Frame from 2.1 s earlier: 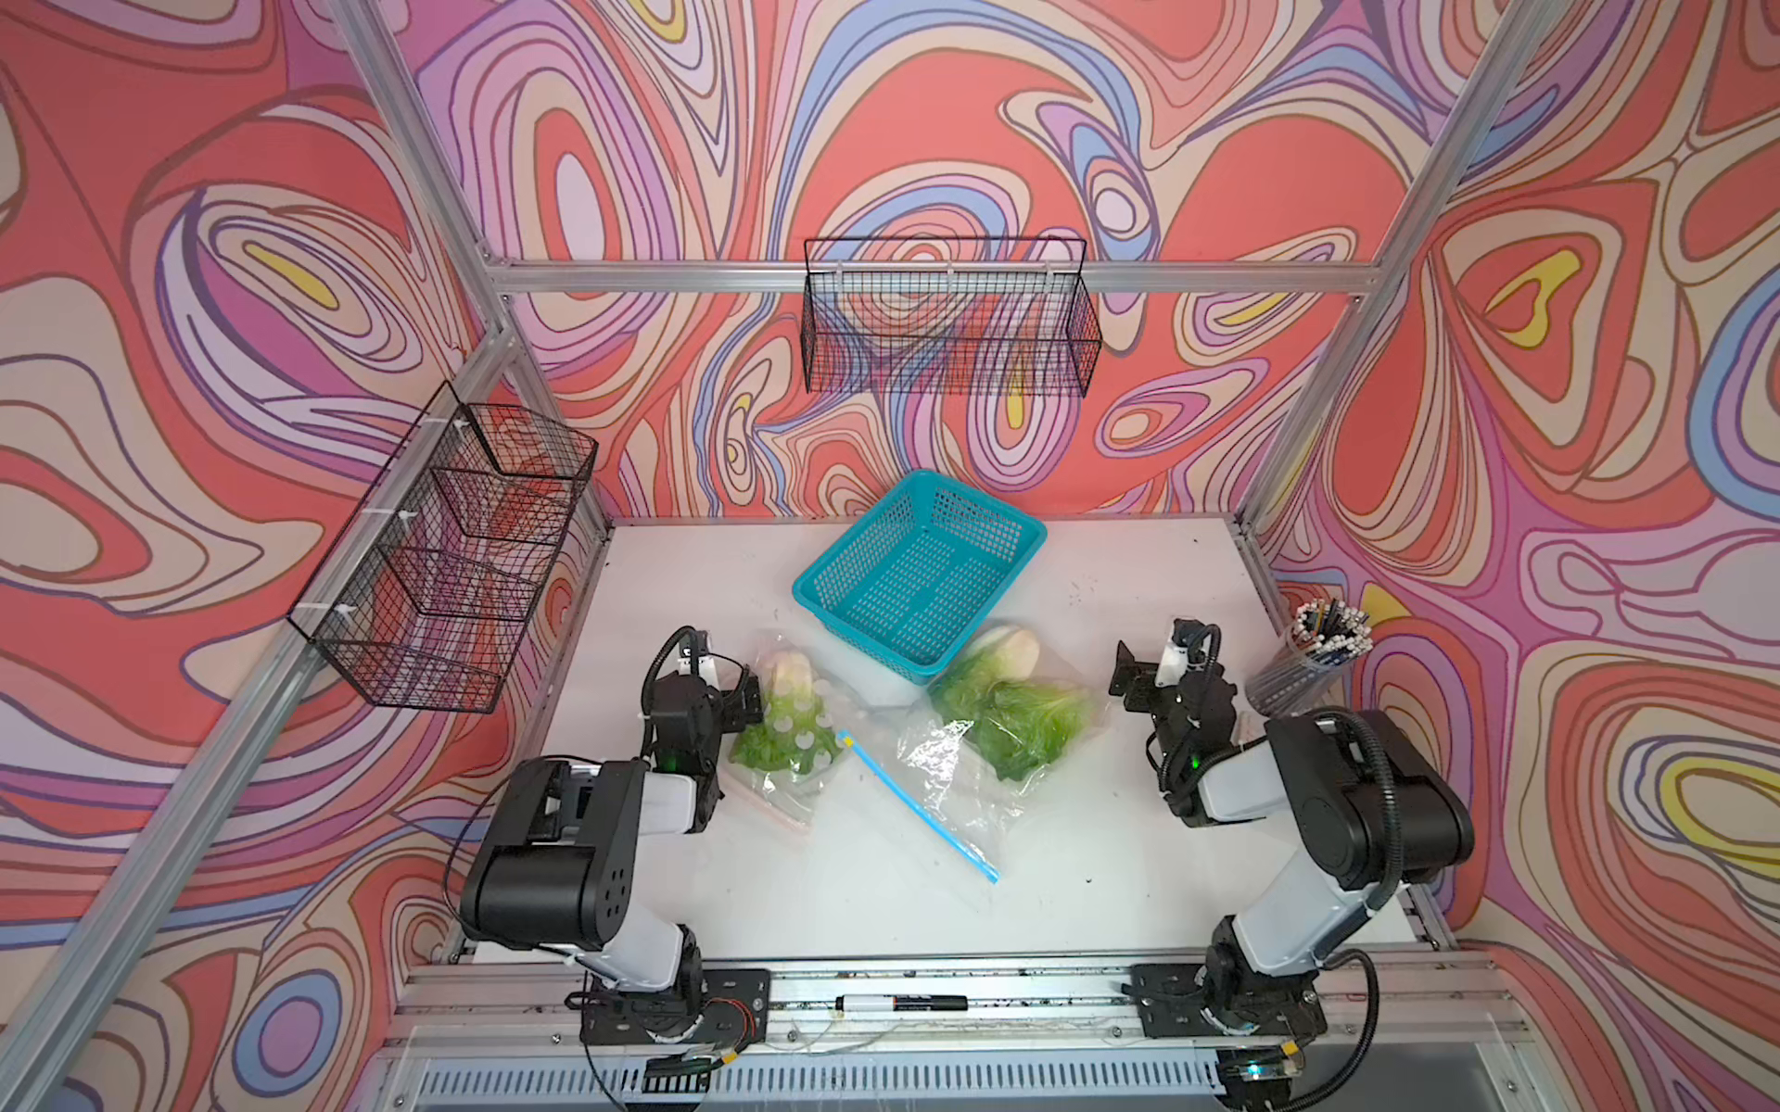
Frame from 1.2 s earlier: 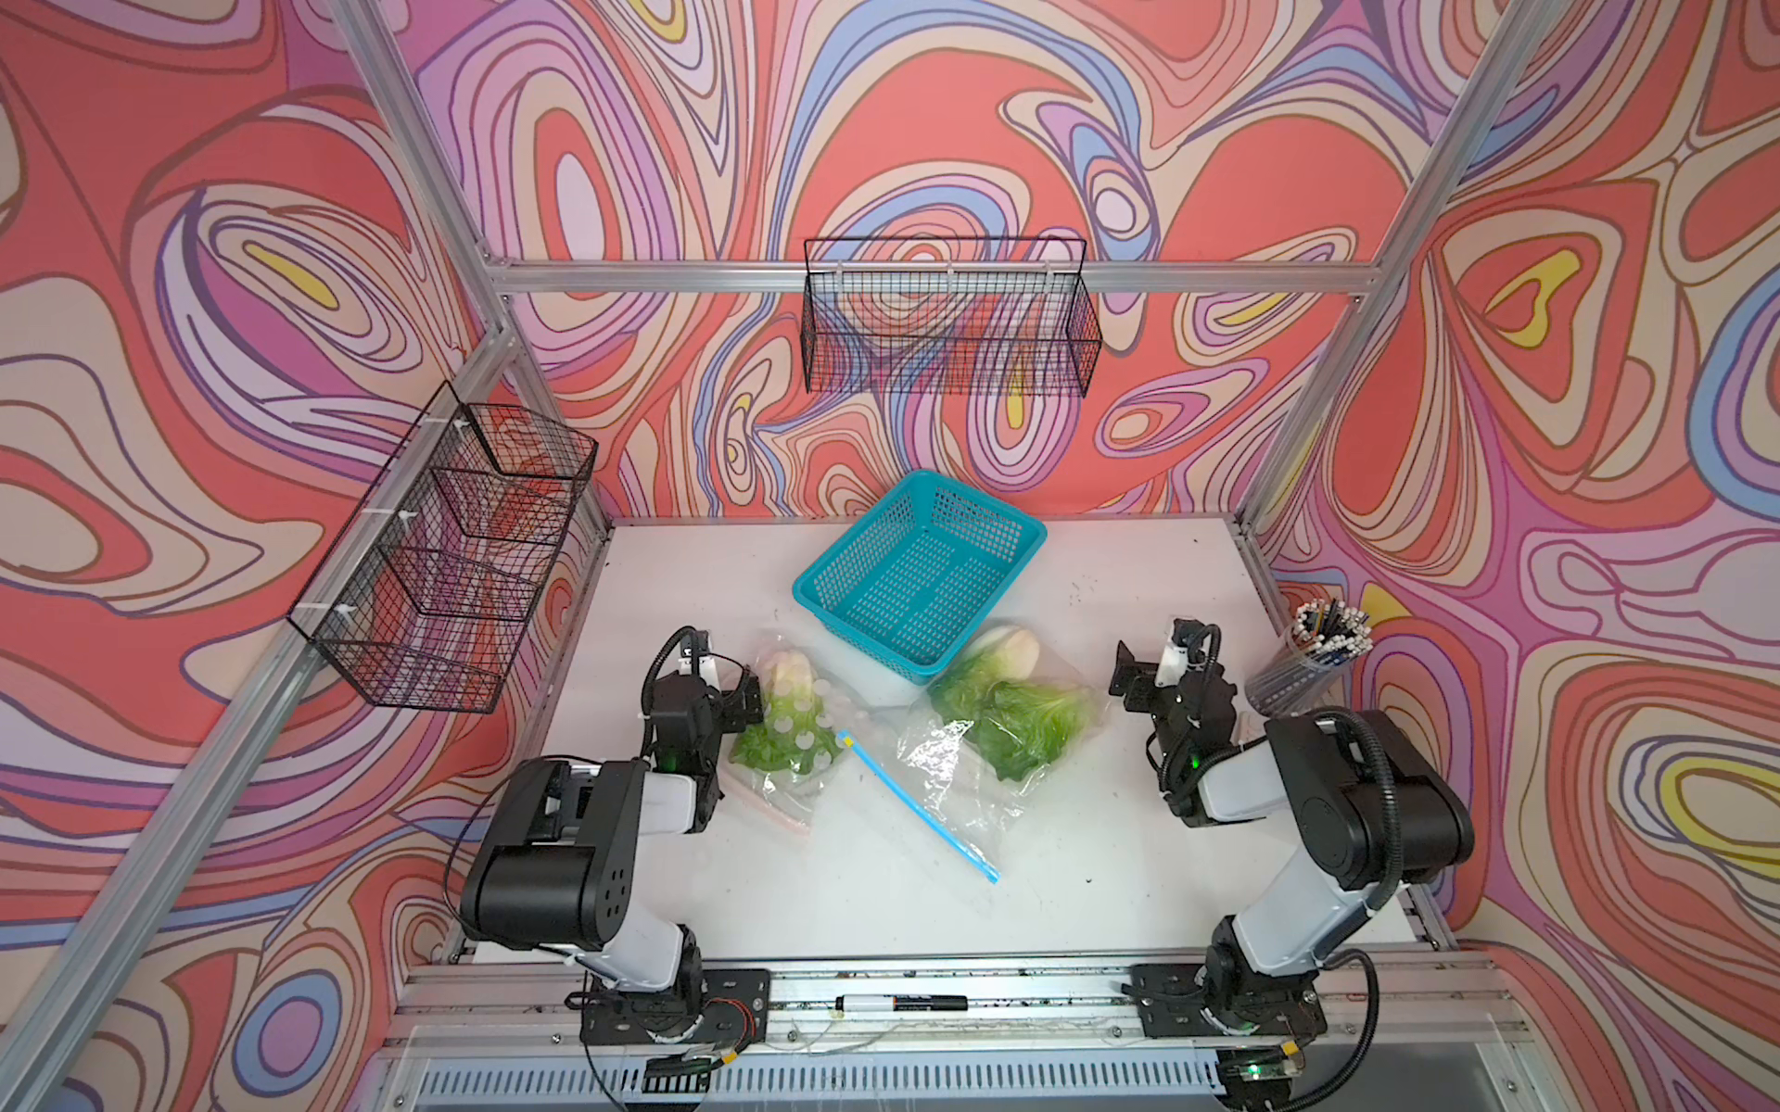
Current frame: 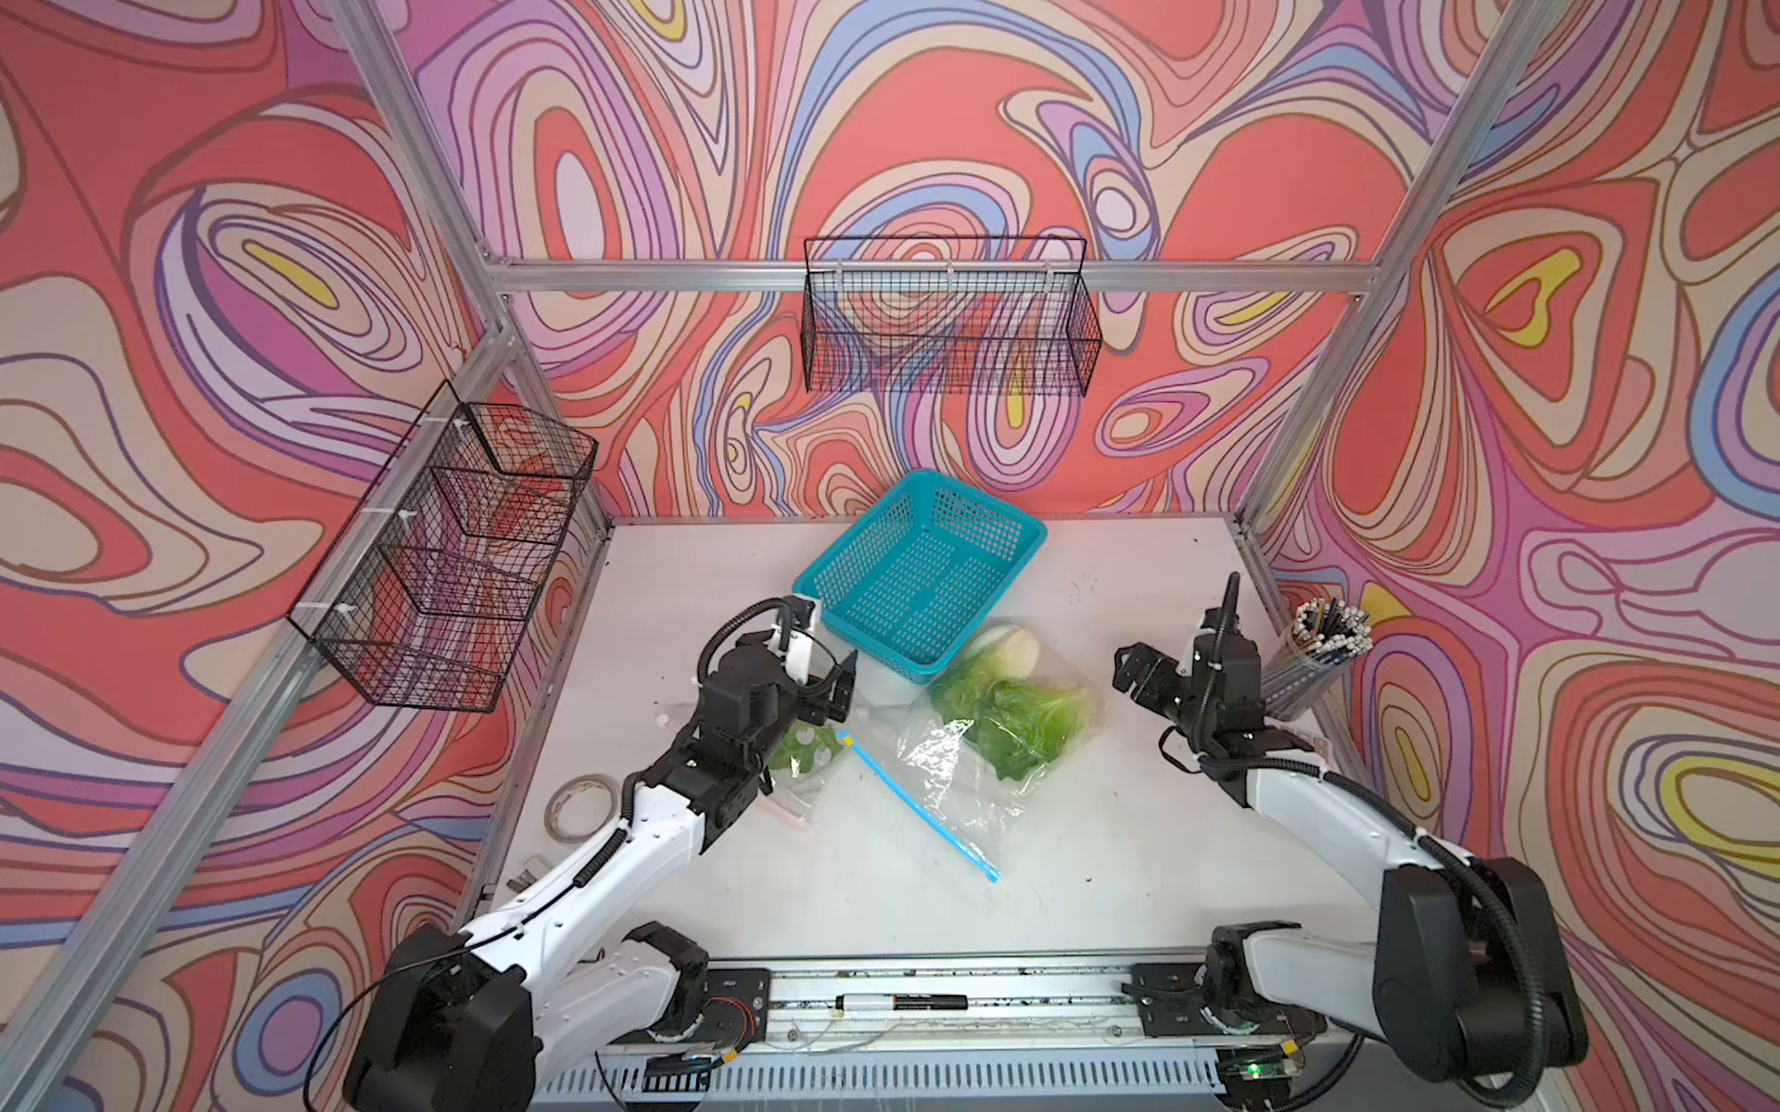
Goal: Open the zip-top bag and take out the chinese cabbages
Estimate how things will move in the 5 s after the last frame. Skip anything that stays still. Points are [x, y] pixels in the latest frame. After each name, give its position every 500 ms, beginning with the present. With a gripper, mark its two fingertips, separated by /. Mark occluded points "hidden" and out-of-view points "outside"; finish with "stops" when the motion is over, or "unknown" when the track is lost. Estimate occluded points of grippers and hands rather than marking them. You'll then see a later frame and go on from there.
clear zip-top bag with blue zipper, holding chinese cabbages: [979, 742] [980, 742] [990, 741] [1031, 730] [1068, 698] [1065, 692] [1061, 689] [1065, 686] [1079, 678] stops
robot's left gripper: [786, 631]/[853, 654] [877, 667]/[930, 701] [957, 709]/[999, 746] [1012, 706]/[1057, 739] [1046, 675]/[1095, 700] [1025, 646]/[1085, 674] [964, 701]/[1022, 719] [987, 732]/[1029, 729] [1043, 725]/[1063, 721] [1063, 707]/[1069, 705] [1044, 721]/[1063, 715]
robot's right gripper: [1119, 654]/[1173, 681] [1101, 714]/[1142, 750] [1067, 718]/[1093, 757] [1058, 681]/[1079, 715] [1076, 627]/[1101, 658] [1094, 616]/[1123, 646] [1111, 624]/[1152, 655] [1127, 641]/[1175, 671] [1137, 649]/[1187, 680] [1143, 656]/[1195, 685] [1160, 665]/[1211, 696]

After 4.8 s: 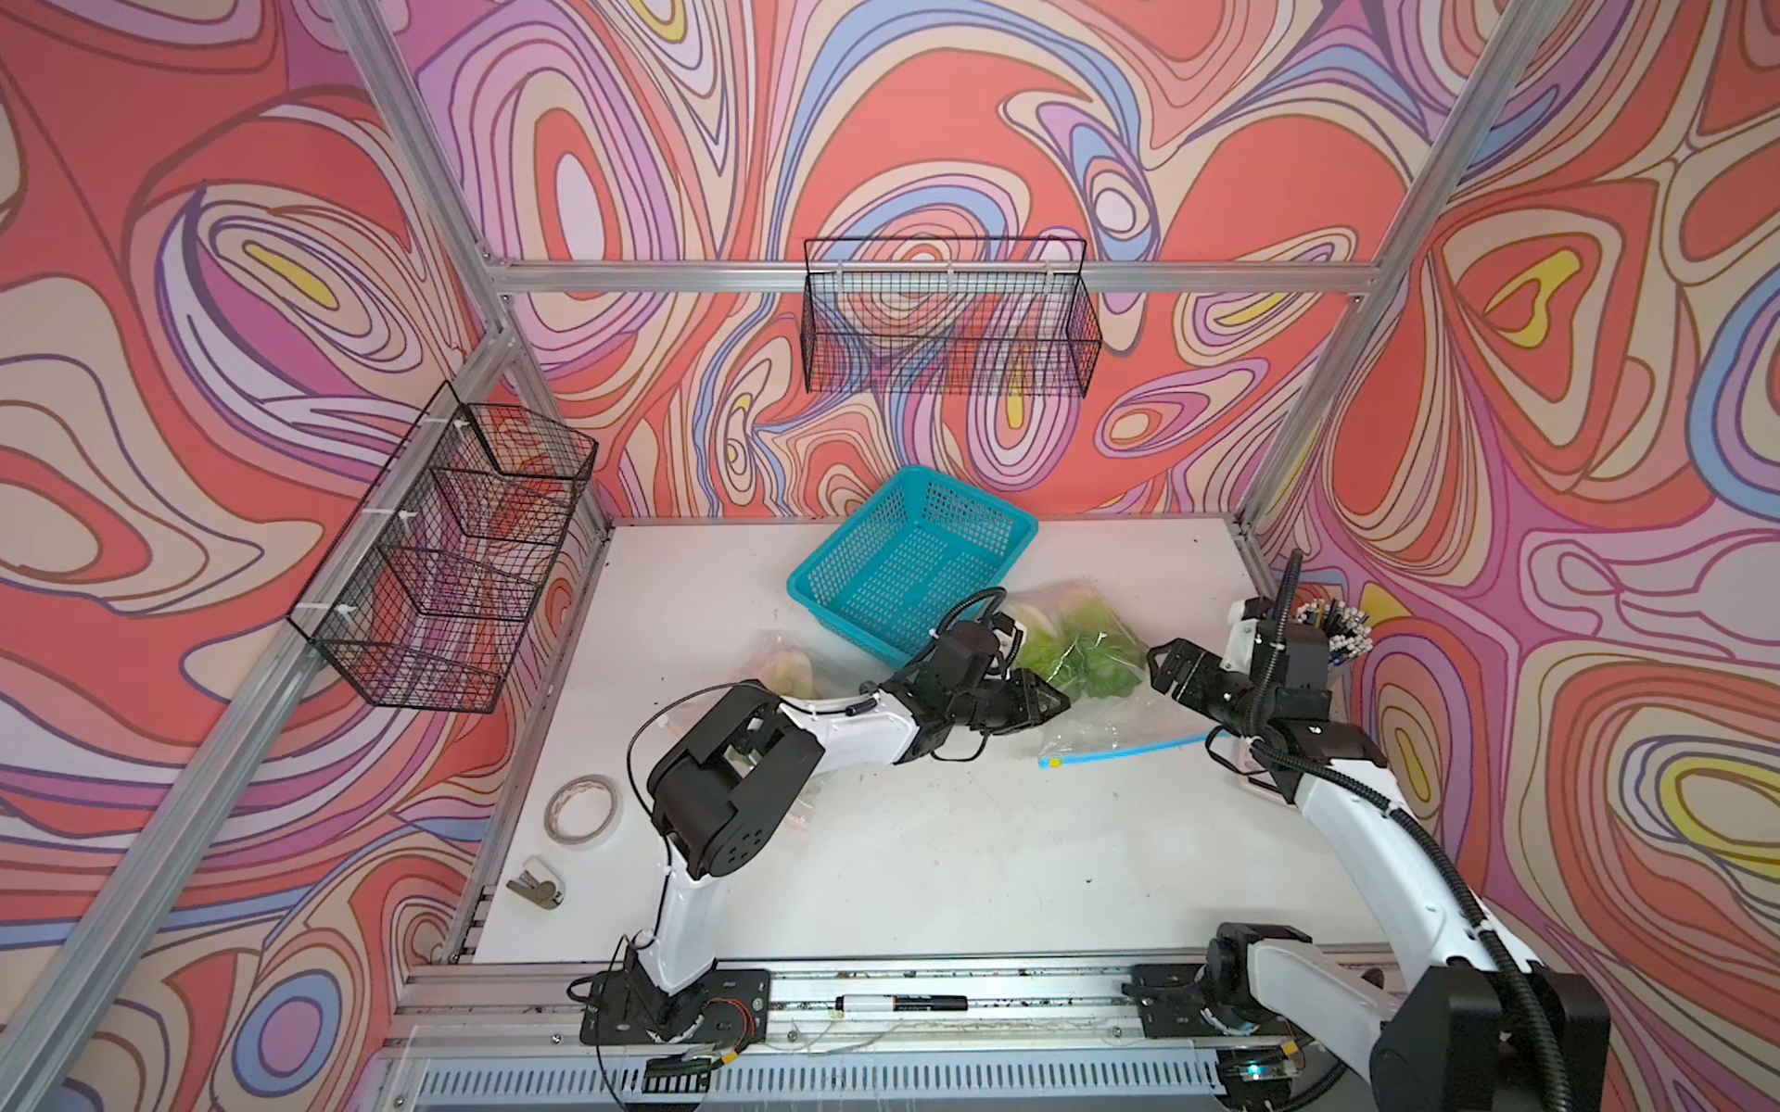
clear zip-top bag with blue zipper, holding chinese cabbages: [1087, 673] [1086, 677] [1085, 678] [1085, 678] [1083, 675] [1074, 653] [1071, 645] stops
robot's left gripper: [1060, 708]/[1071, 704] [1042, 720]/[1065, 714] [1039, 716]/[1066, 711] [1038, 713]/[1065, 709] [1037, 712]/[1065, 708] [1017, 692]/[1051, 694] [978, 688]/[1015, 717] [1014, 687]/[1040, 730] [1039, 682]/[1053, 712] [1048, 690]/[1052, 700] [1049, 692]/[1052, 698]
robot's right gripper: [1151, 653]/[1205, 680] [1177, 692]/[1225, 731] [1142, 759]/[1167, 793] [1128, 739]/[1139, 766] [1113, 731]/[1116, 742] [1120, 689]/[1120, 689] [1122, 667]/[1122, 667] stops

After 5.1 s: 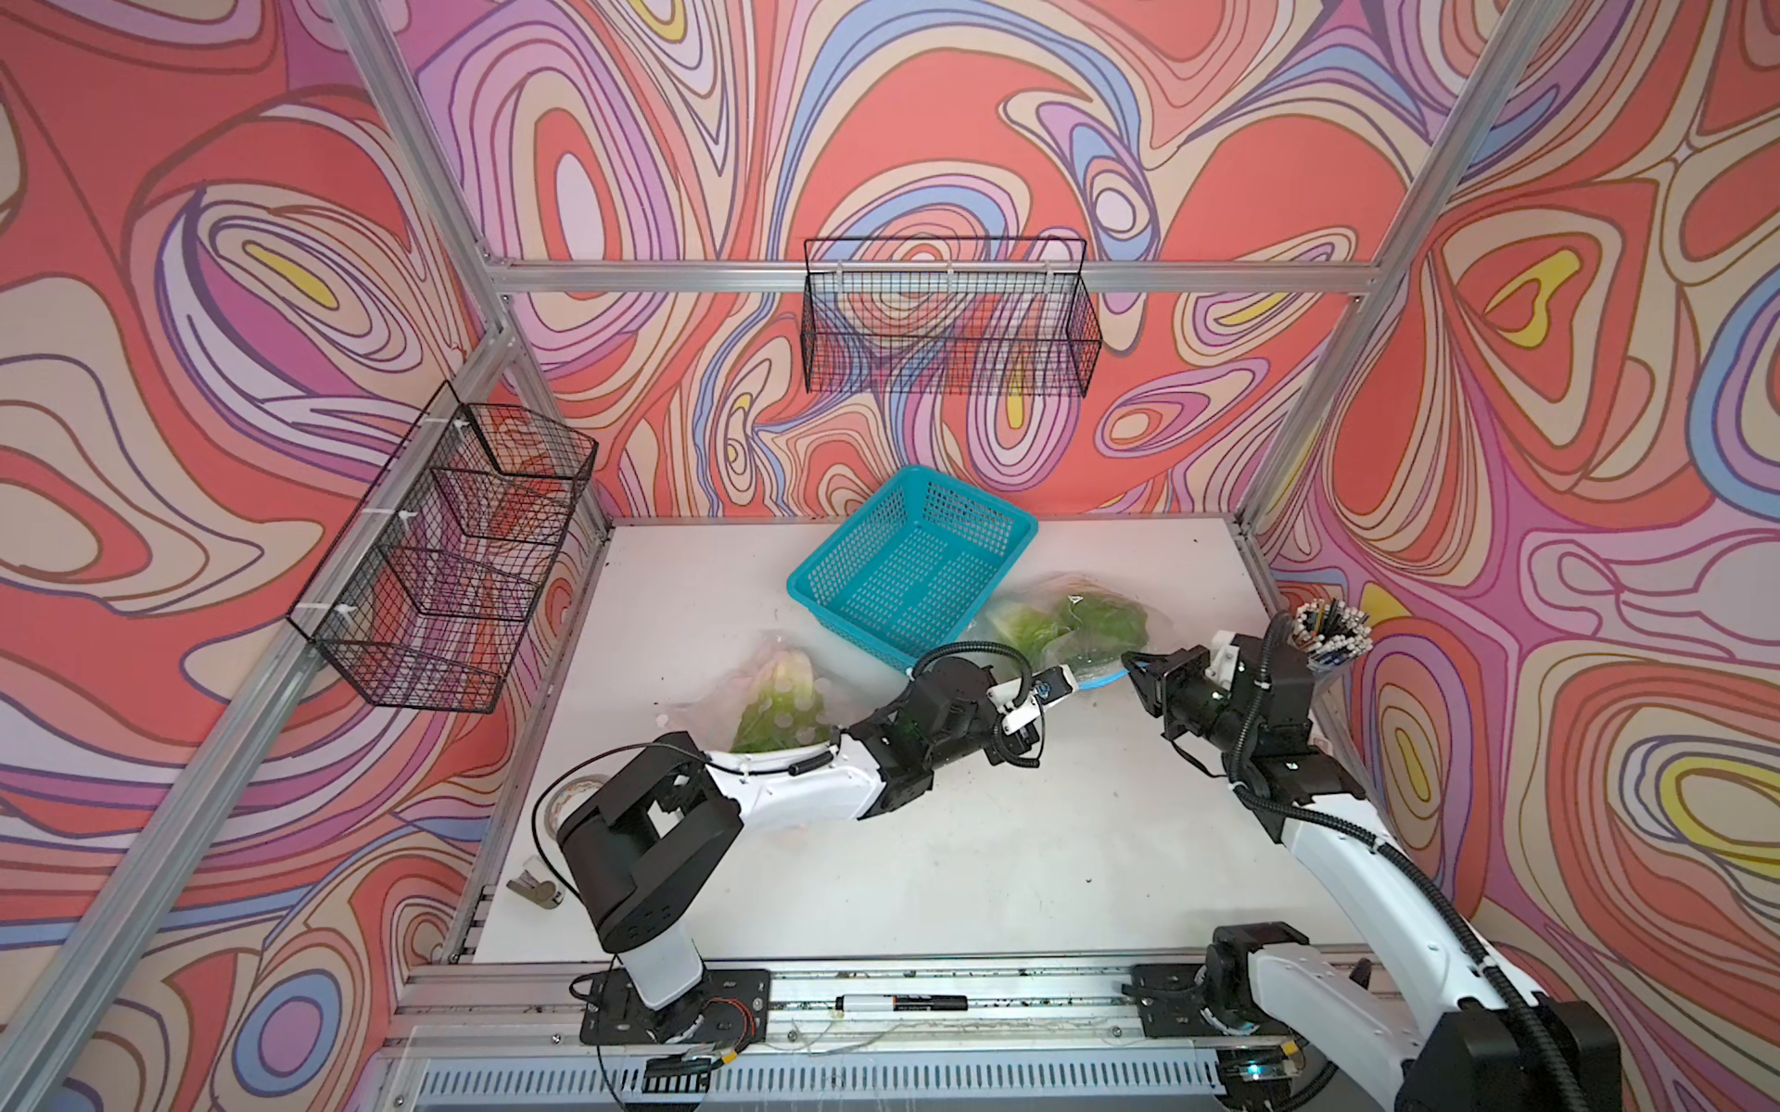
robot's left gripper: [1050, 693]/[1052, 696] [1050, 700]/[1050, 701] [1059, 682]/[1060, 682] [1044, 654]/[1044, 654] [1023, 646]/[1023, 647] [1018, 631]/[1018, 632] [1016, 636]/[1016, 636] stops
robot's right gripper: [1126, 655]/[1126, 655] [1129, 645]/[1133, 659] [1147, 614]/[1176, 647] [1121, 605]/[1157, 606] [1042, 610]/[1064, 589] [1024, 618]/[1035, 601] [1019, 627]/[1028, 612] [1012, 625]/[1016, 617] [1016, 628]/[1017, 627] [1022, 632]/[1023, 631] [1030, 631]/[1031, 630]

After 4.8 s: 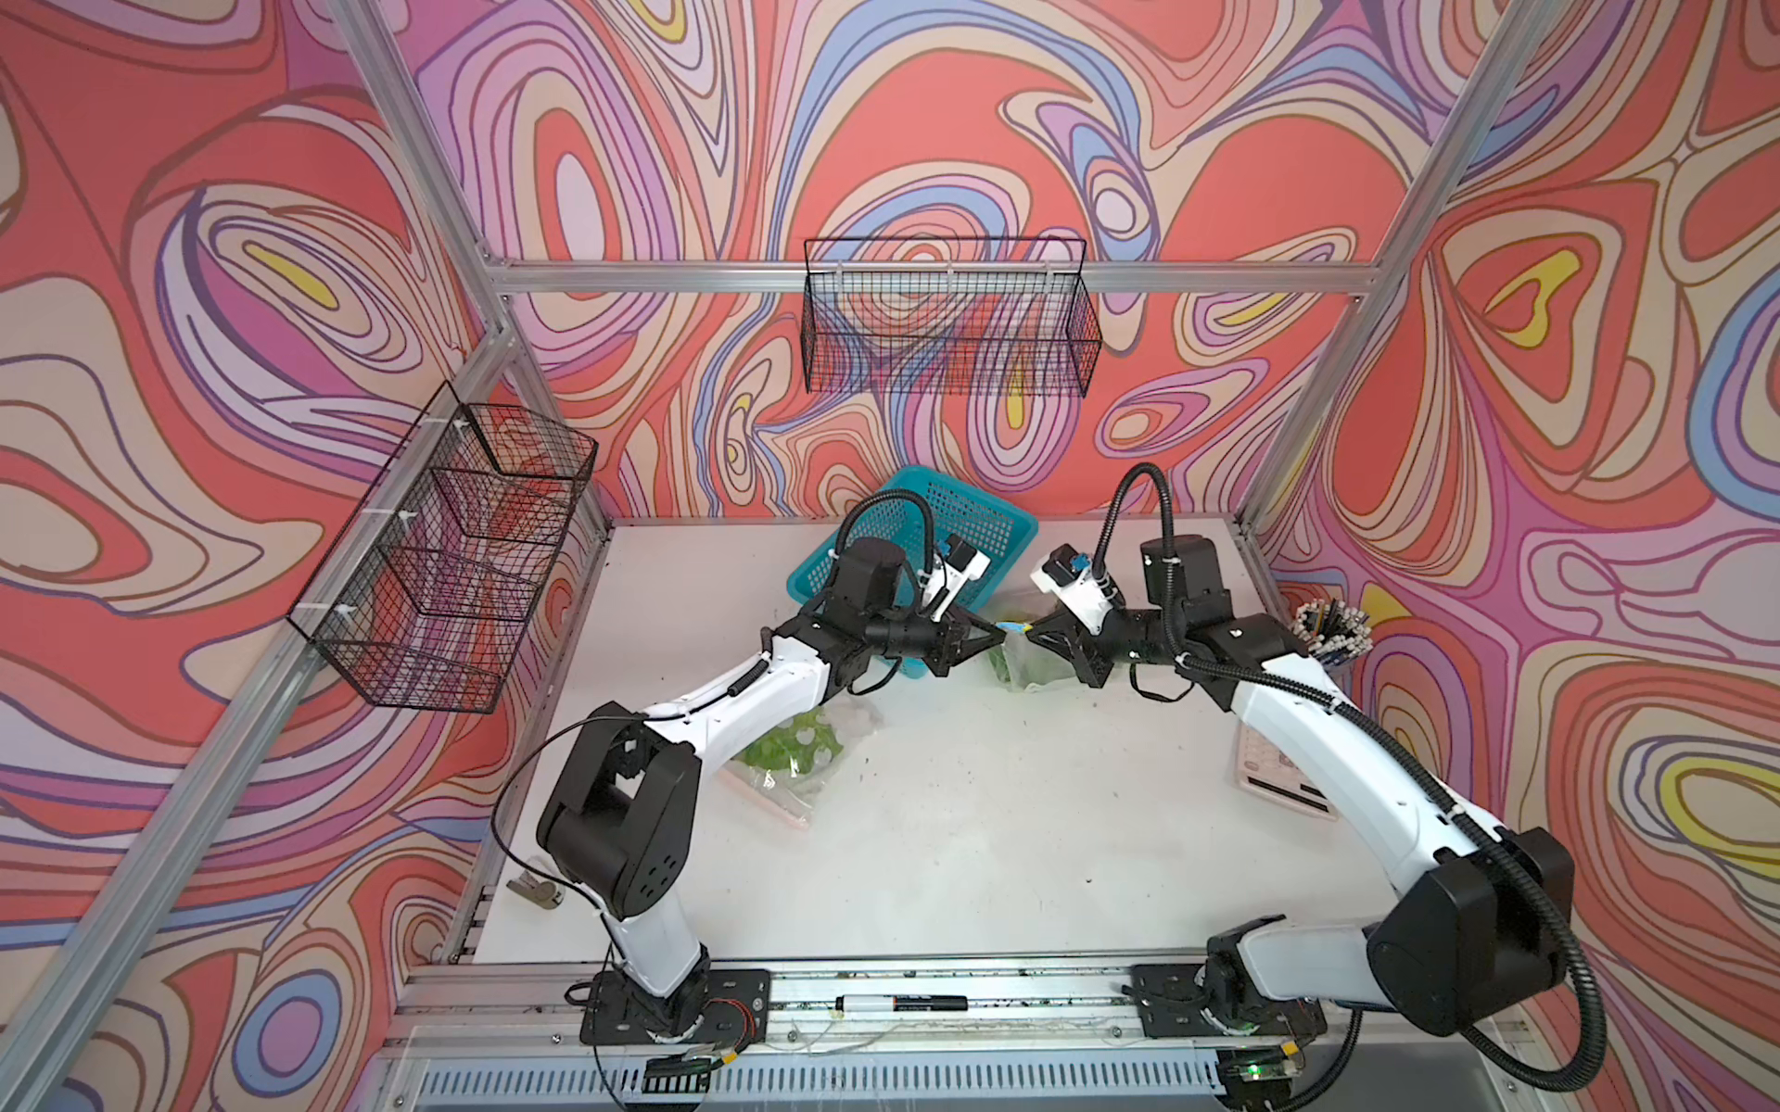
robot's right gripper: [1031, 634]/[1032, 633] [1032, 624]/[1032, 623] [1030, 623]/[1030, 622] [1029, 624]/[1030, 623] [1039, 631]/[1040, 630] [1066, 641]/[1067, 640] [1107, 647]/[1108, 646] [1147, 644]/[1149, 643] [1177, 657]/[1178, 656] [1164, 648]/[1165, 647] [1139, 638]/[1140, 637]

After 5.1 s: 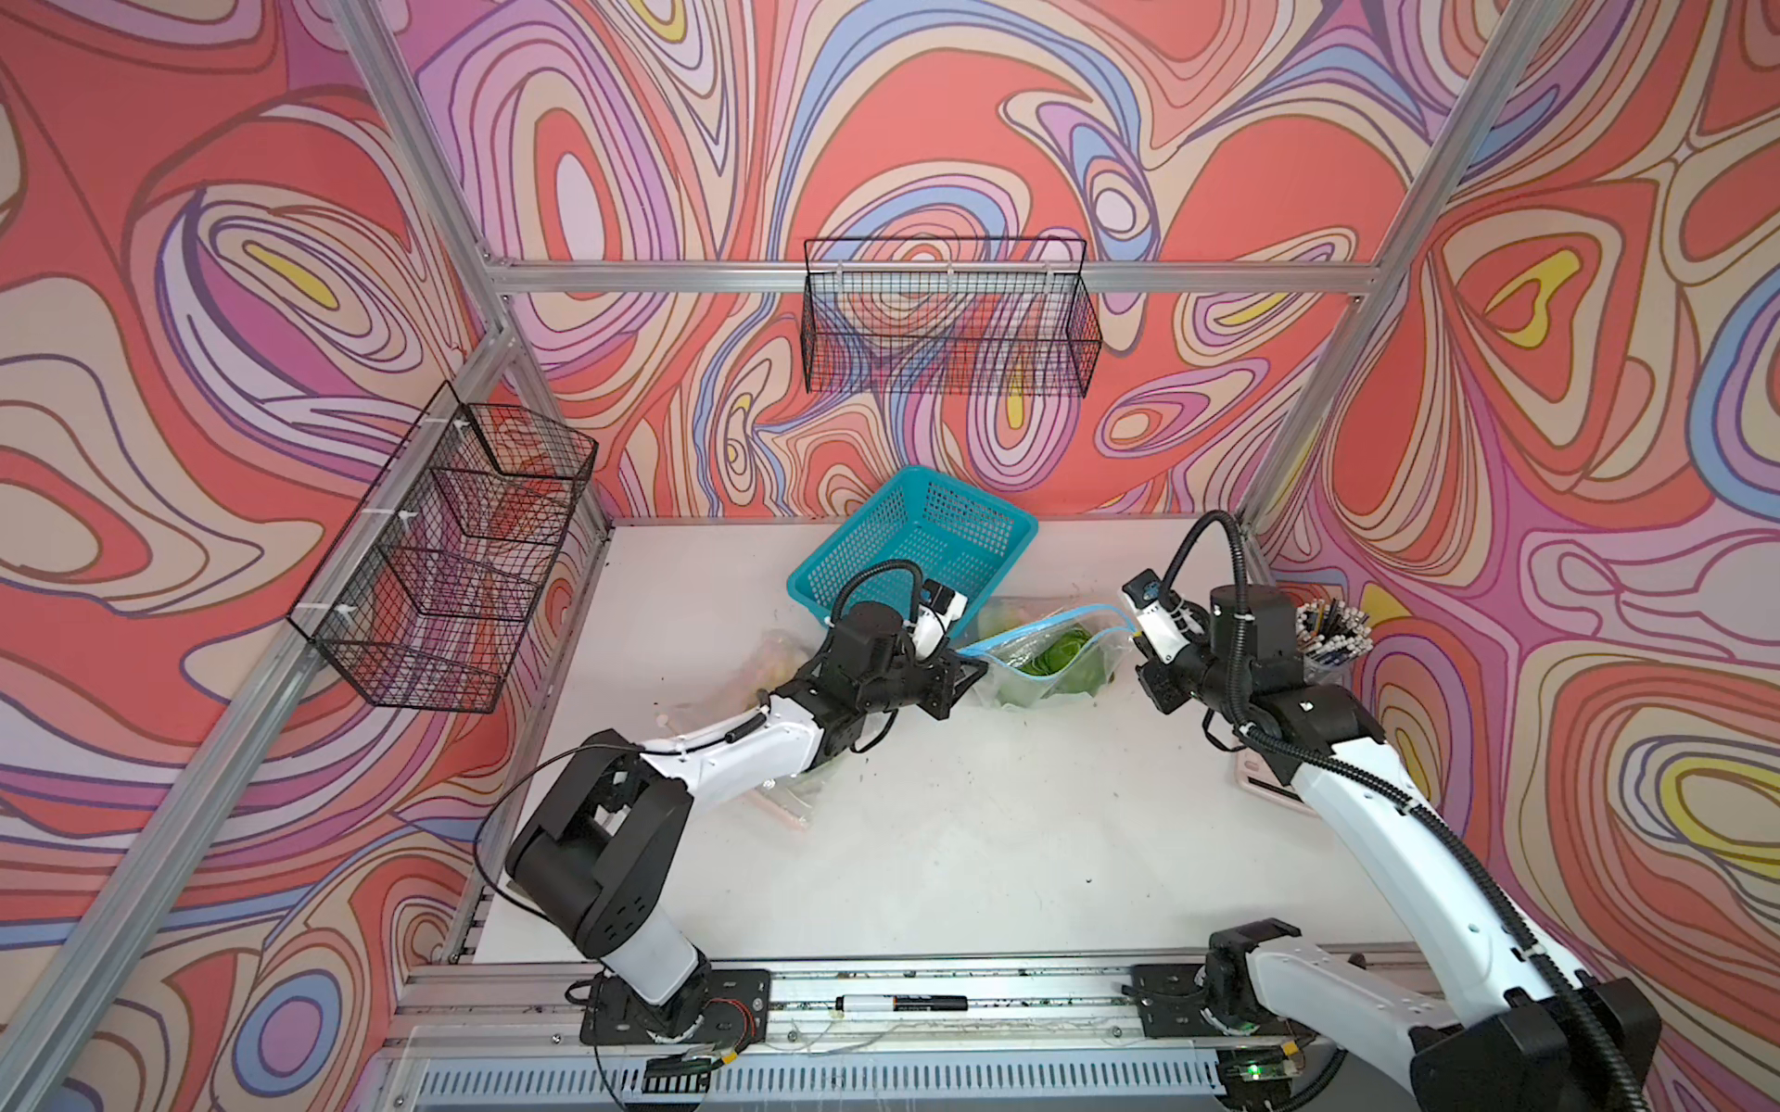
clear zip-top bag with blue zipper, holding chinese cabbages: [1049, 653] [1051, 655] [1051, 656] [1051, 656] [1051, 656] [1051, 661] [1062, 667] [1073, 667] [1083, 671] stops
robot's left gripper: [980, 664]/[987, 668] [963, 611]/[992, 641] [997, 629]/[1013, 657] [1000, 631]/[1013, 657] [1002, 650]/[1007, 660] [1002, 673]/[1002, 674] [1036, 668]/[1037, 668] [1052, 658]/[1052, 659] [1074, 661]/[1074, 662] [1088, 673]/[1088, 674] [1103, 692]/[1103, 692]
robot's right gripper: [1138, 641]/[1139, 640] [1137, 647]/[1138, 646] [1137, 647]/[1138, 646] [1136, 647]/[1137, 647] [1137, 648]/[1138, 647] [1140, 648]/[1142, 647] [1132, 649]/[1165, 635] [1107, 677]/[1135, 679] [1090, 670]/[1106, 678] [1105, 690]/[1116, 699] [1104, 682]/[1114, 692]

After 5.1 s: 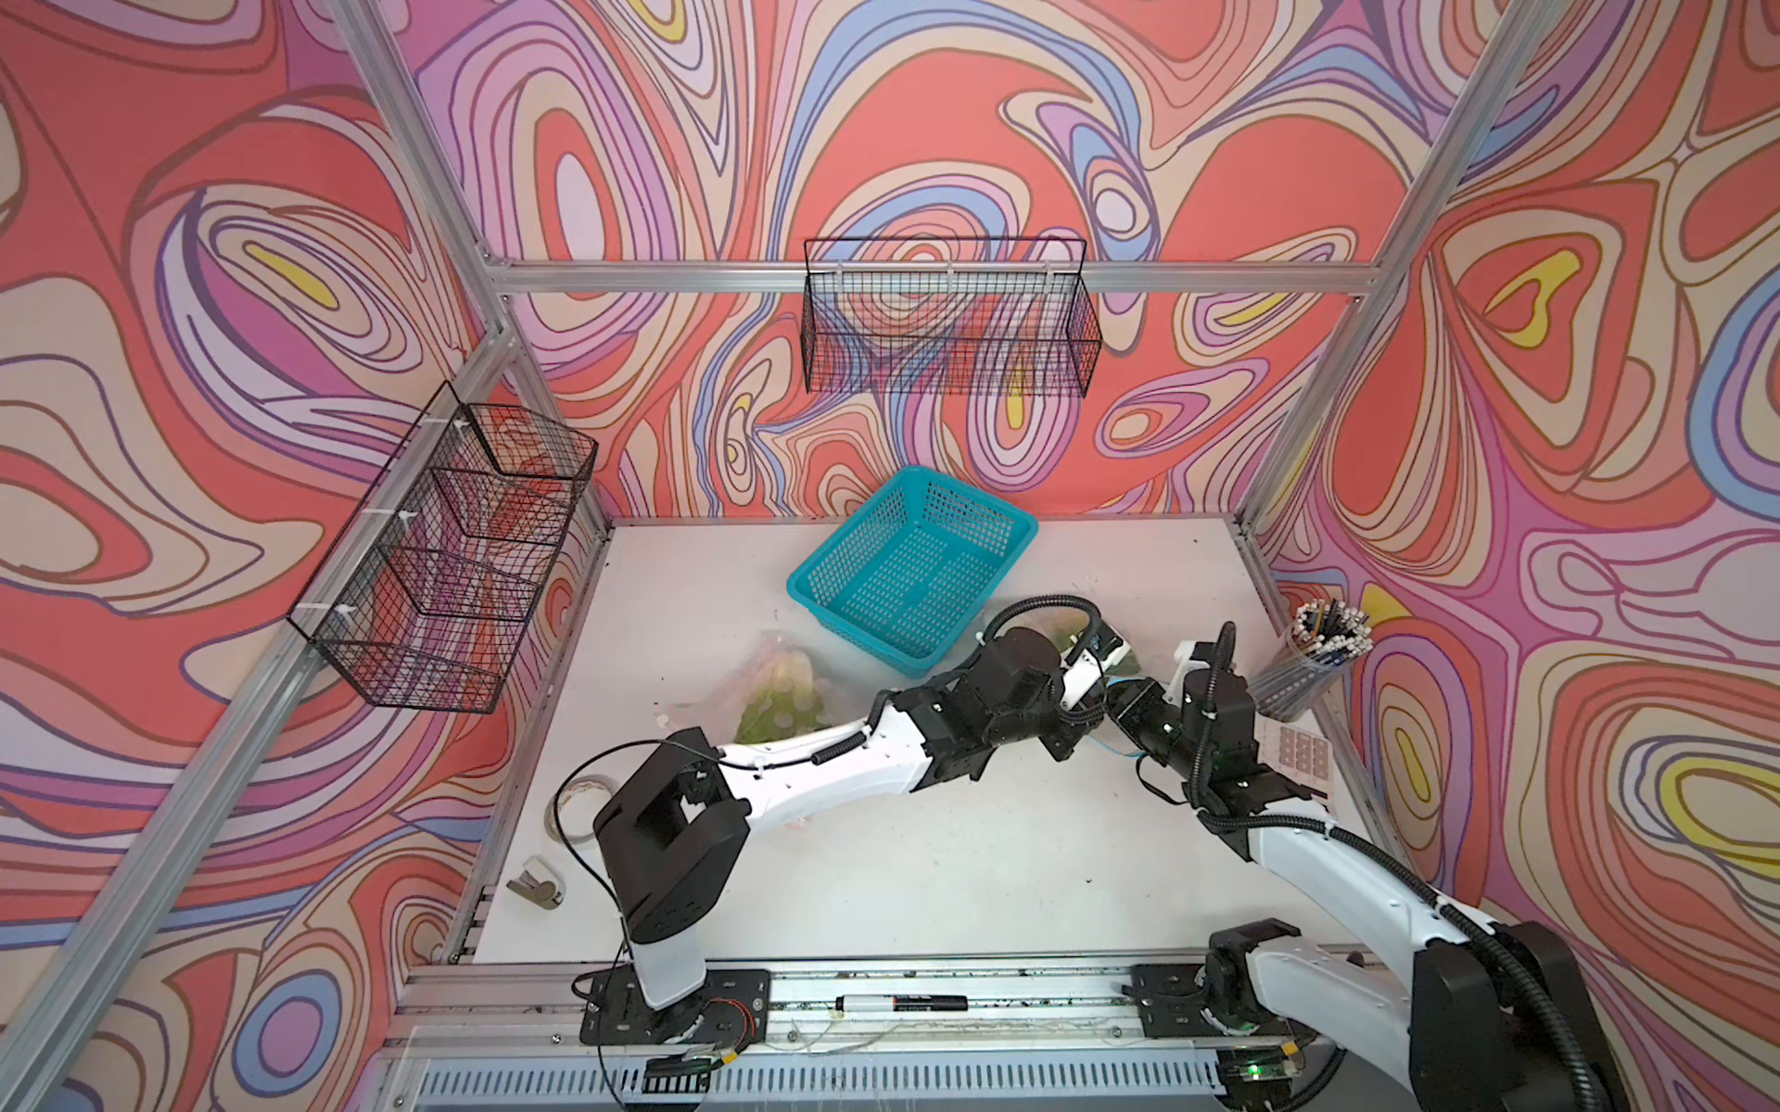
robot's left gripper: [1107, 695]/[1108, 696] [1113, 694]/[1114, 694] [1125, 704]/[1125, 705] [1139, 706]/[1139, 707] [1135, 710]/[1136, 711] [1079, 673]/[1107, 695] [1019, 639]/[1056, 659] [1001, 646]/[1040, 664] [1012, 633]/[1049, 647] [1025, 661]/[1054, 671] [1011, 690]/[1027, 693]
robot's right gripper: [1103, 679]/[1112, 689] [1103, 671]/[1112, 682] [1087, 655]/[1099, 669] [1077, 651]/[1091, 664] [1069, 647]/[1079, 656] [1080, 660]/[1080, 660] [1099, 686]/[1099, 686] [1109, 691]/[1109, 691] [1113, 688]/[1113, 688] [1109, 684]/[1109, 684] [1095, 679]/[1095, 679]

